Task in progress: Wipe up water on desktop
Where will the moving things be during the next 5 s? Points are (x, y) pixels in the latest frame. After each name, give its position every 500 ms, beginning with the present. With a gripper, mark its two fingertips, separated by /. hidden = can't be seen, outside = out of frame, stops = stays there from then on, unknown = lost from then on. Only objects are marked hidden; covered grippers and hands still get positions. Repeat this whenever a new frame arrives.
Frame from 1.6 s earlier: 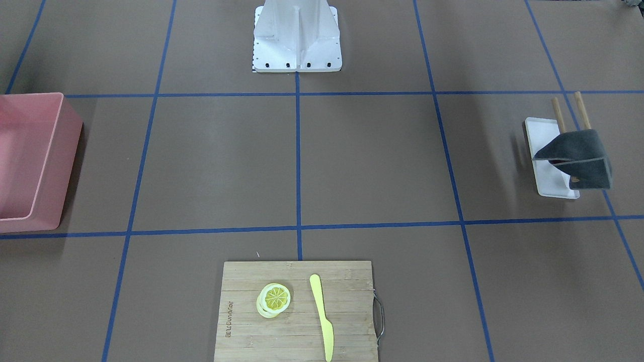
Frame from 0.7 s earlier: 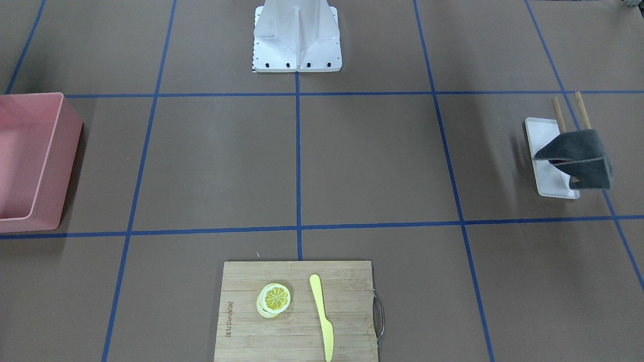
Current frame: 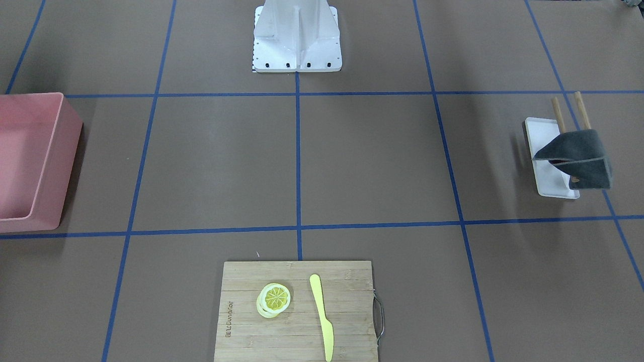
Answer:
right gripper: outside outside outside outside (604, 145)/(631, 150) (601, 150)/(624, 154) (597, 154)/(616, 158) (597, 157)/(610, 160) (600, 158)/(607, 161) stops

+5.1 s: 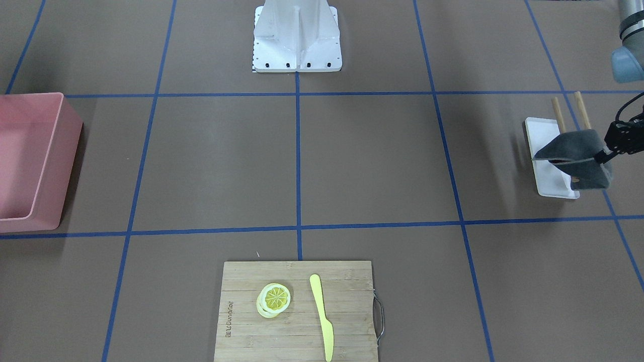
pink and grey cloth: (580, 157) (561, 174) (542, 191) (473, 194) (415, 185) (377, 172) (340, 160) (324, 164) (313, 166) (312, 165) (308, 160)
left gripper: outside outside outside outside outside outside (140, 155)/(186, 133) (205, 133)/(246, 111) (247, 120)/(284, 98) (247, 124)/(283, 101) (246, 128)/(281, 105)
right gripper: (598, 157)/(602, 160) (592, 154)/(596, 157) (586, 151)/(590, 154) (516, 149)/(520, 152) (446, 142)/(450, 145) (392, 130)/(396, 133) (340, 119)/(344, 122) (326, 119)/(330, 122) (315, 119)/(319, 122) (313, 116)/(317, 119) (308, 109)/(312, 112)

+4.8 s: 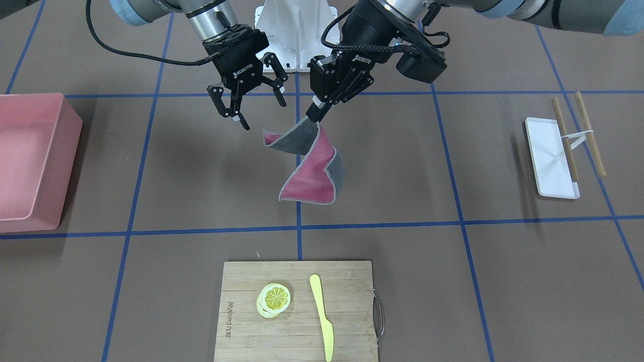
pink and grey cloth: (311, 164) (302, 152) (294, 140) (291, 137) (291, 138) (293, 139) (295, 140) (240, 135) (262, 148) (266, 151) (266, 152)
left gripper: (247, 127)/(283, 104) (245, 131)/(278, 107) (244, 135)/(274, 111) (247, 134)/(268, 115) (252, 131)/(262, 119) (252, 129)/(258, 120) (250, 126)/(254, 120) (244, 120)/(249, 117) (242, 123)/(247, 119) stops
right gripper: (311, 114)/(315, 117) (302, 100)/(306, 103) (293, 87)/(297, 90) (291, 83)/(295, 86) (291, 82)/(295, 85) (293, 85)/(298, 88) (297, 89)/(303, 92) (327, 109)/(356, 115) (391, 129)/(432, 139) outside outside

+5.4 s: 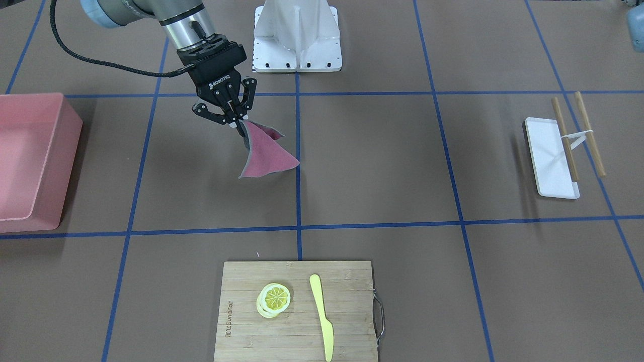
pink and grey cloth: (266, 152) (251, 156) (237, 161) (207, 157) (158, 142) (167, 136) (242, 138) (296, 139) (269, 134) (242, 130) (215, 126)
left gripper: (238, 126)/(243, 122) (219, 130)/(224, 127) (200, 134)/(205, 132) (168, 128)/(172, 126) (117, 109)/(121, 107) (136, 102)/(141, 100) (235, 110)/(239, 108) (305, 115)/(309, 113) (260, 109)/(264, 107) (215, 104)/(219, 102) (174, 99)/(178, 96)

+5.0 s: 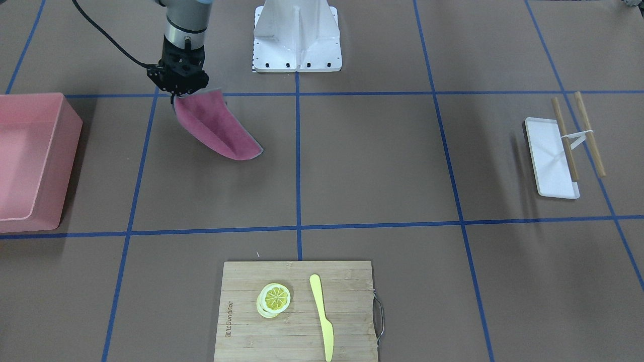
pink and grey cloth: (216, 126) (206, 127) (196, 128) (185, 130) (205, 127) (229, 123) (248, 121) (171, 135) (79, 136) (28, 139) (24, 151)
left gripper: (173, 100)/(177, 97) (182, 99)/(186, 96) (190, 98)/(195, 95) (199, 97)/(203, 95) (212, 91)/(216, 89) (225, 85)/(229, 82) (234, 79)/(238, 77) (141, 92)/(145, 90) outside outside outside

